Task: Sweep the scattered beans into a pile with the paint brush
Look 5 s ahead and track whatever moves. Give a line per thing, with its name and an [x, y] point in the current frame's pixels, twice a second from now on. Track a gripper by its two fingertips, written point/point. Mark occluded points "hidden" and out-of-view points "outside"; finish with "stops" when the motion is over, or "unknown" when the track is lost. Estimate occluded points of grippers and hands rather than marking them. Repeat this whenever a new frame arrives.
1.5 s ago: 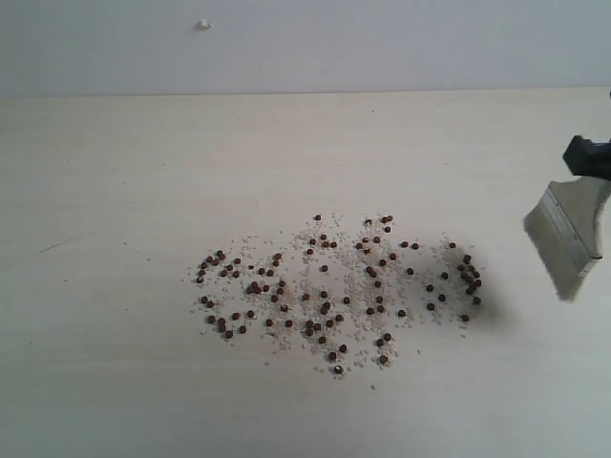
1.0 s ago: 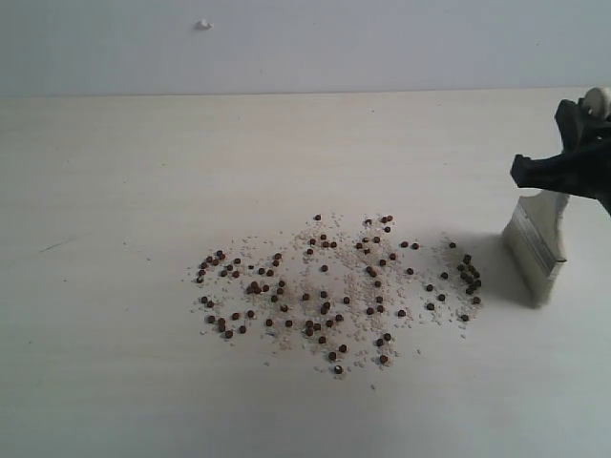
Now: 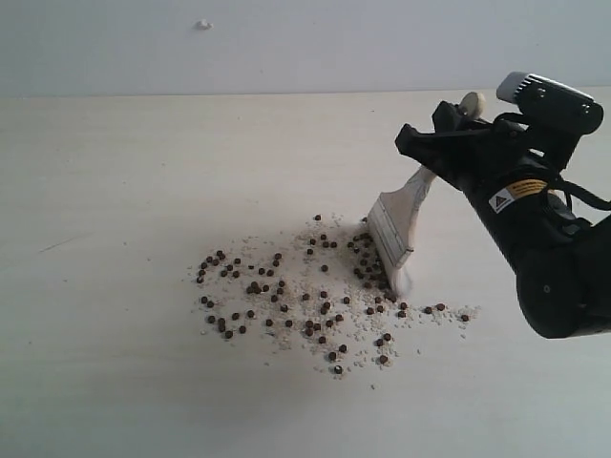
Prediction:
wide wooden paint brush: [406, 215] [464, 222] [523, 229] [493, 257] [437, 261] [429, 254] [440, 218] [444, 185] [422, 183] [399, 182] [405, 153]
robot's right gripper: [439, 110]/[447, 112] [472, 53]/[482, 54] [562, 106]/[574, 107] [518, 145]/[529, 146] [465, 147]/[474, 151] [455, 142]/[463, 144] [461, 100]/[471, 101] [446, 46]/[457, 45] [409, 67]/[419, 66] [387, 72]/[396, 71] [404, 34]/[414, 34]

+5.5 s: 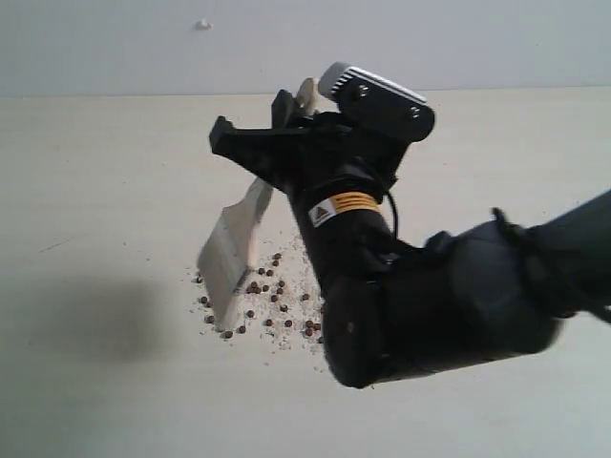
wide wooden paint brush: [243, 232] [200, 253] [212, 249] [238, 238] [259, 233] [266, 253] [273, 272] [280, 271] [286, 238] [293, 205] [272, 195]
brown beans and white grains: [309, 290] [309, 290] [313, 290] [317, 291] [322, 291] [330, 291] [339, 291] [345, 291] [349, 292] stops
robot's right gripper: [279, 99]/[289, 102] [222, 140]/[231, 143] [290, 135]/[299, 137] [304, 125]/[314, 124] [297, 101]/[307, 102] [248, 113]/[258, 116] [272, 170]/[282, 172] [293, 154]/[304, 154] [271, 132]/[283, 130] [328, 84]/[337, 88] [304, 85]/[312, 89]

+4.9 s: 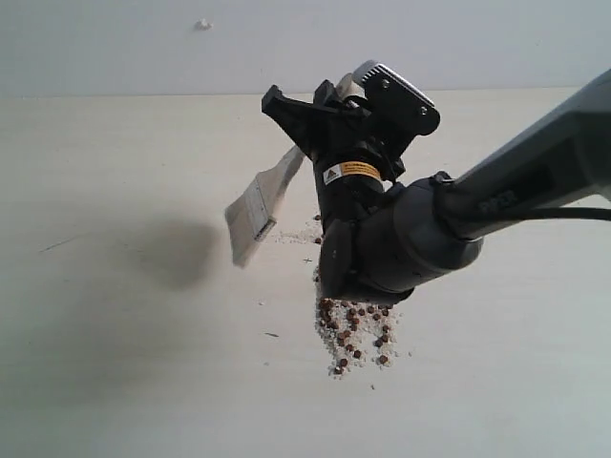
wide wooden paint brush: [269, 193] [283, 198] [326, 178] [347, 166] [381, 189] [451, 283] [538, 388] [578, 439] [562, 412] [549, 353] [513, 284]
robot's right gripper: [320, 88]/[327, 92] [336, 102]/[344, 105] [374, 89]/[384, 91] [387, 59]/[396, 62] [428, 43]/[438, 48] [484, 75]/[493, 76] [507, 219]/[515, 211] outside outside [540, 193]/[549, 184] [501, 127]/[514, 125]

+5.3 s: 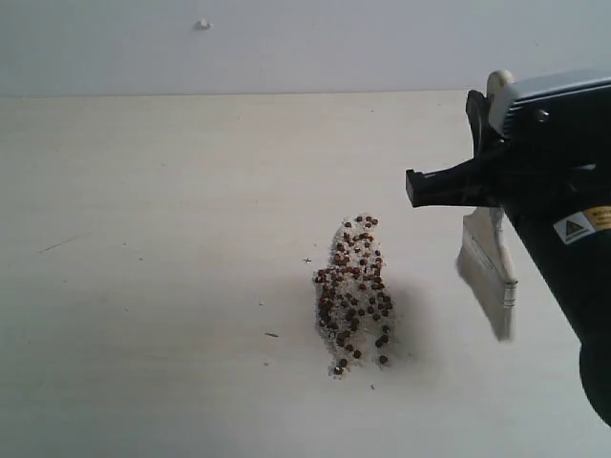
wide wooden paint brush: [490, 239] [476, 265] [485, 271] [488, 238] [468, 174] [413, 137] [381, 135] [380, 143] [383, 167] [383, 177] [383, 164]
robot's right gripper: [471, 100]/[484, 97] [488, 133]/[501, 133] [494, 137]/[506, 137] [473, 94]/[486, 90] [441, 35]/[451, 31] [395, 8]/[401, 6] [362, 21]/[367, 20] [360, 43]/[364, 42] [355, 73]/[358, 73] [345, 93]/[347, 94] [346, 65]/[348, 64]

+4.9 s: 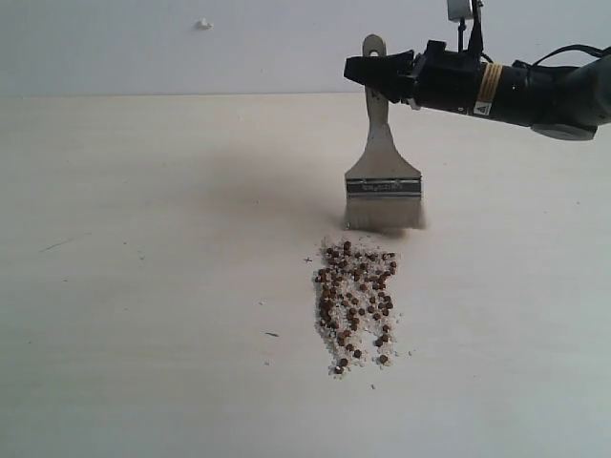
wide wooden paint brush: [383, 164] [385, 166] [391, 167] [404, 158] [409, 161] [415, 167] [434, 176] [441, 177] [449, 201] [461, 225] [420, 279]
robot's right gripper: [345, 67]/[348, 66] [344, 70]/[346, 70] [347, 65]/[350, 65] [377, 49]/[380, 49] [371, 85]/[374, 86] [378, 54]/[381, 54] [395, 64]/[398, 63] [398, 47]/[402, 43] [391, 66]/[396, 61] [399, 96]/[403, 91] [323, 171]/[326, 165]

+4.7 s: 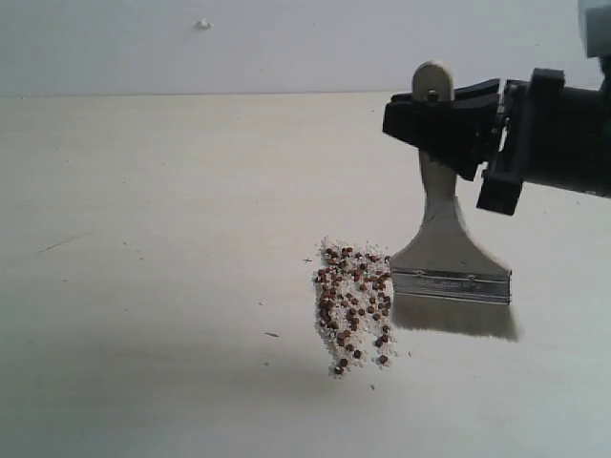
wide wooden paint brush: [449, 241] [401, 303] [393, 289] [391, 288] [398, 311] [394, 309] [379, 265] [381, 256] [369, 323] [360, 304] [357, 287]
robot's right gripper: [382, 113]/[385, 108] [313, 196]/[316, 189] [306, 196]/[309, 190] [314, 156]/[318, 150] [317, 203]/[321, 197] [318, 204]/[322, 198] [310, 167]/[314, 161] [305, 146]/[309, 141] [276, 219]/[280, 212] [274, 214]/[279, 208] [289, 182]/[294, 176]

